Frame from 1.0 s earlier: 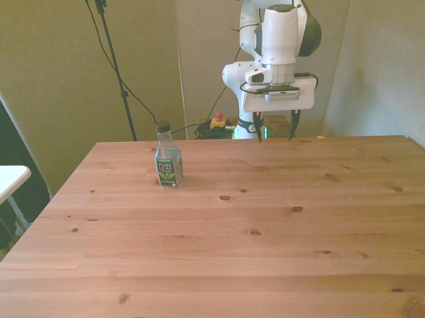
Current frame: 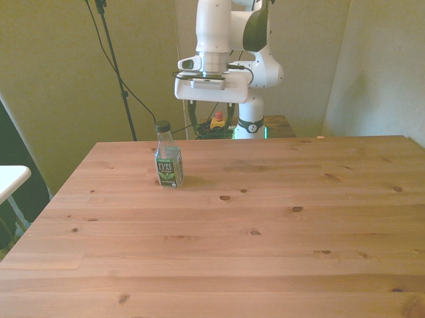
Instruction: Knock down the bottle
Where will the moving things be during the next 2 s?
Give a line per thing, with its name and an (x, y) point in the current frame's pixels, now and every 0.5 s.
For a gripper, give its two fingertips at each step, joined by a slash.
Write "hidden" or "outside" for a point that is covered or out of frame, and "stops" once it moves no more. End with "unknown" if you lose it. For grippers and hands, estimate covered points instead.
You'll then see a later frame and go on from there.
robot gripper: (197, 134)/(224, 136) (179, 133)/(202, 136) (161, 133)/(179, 136) (161, 130)/(169, 132) (162, 133)/(166, 133)

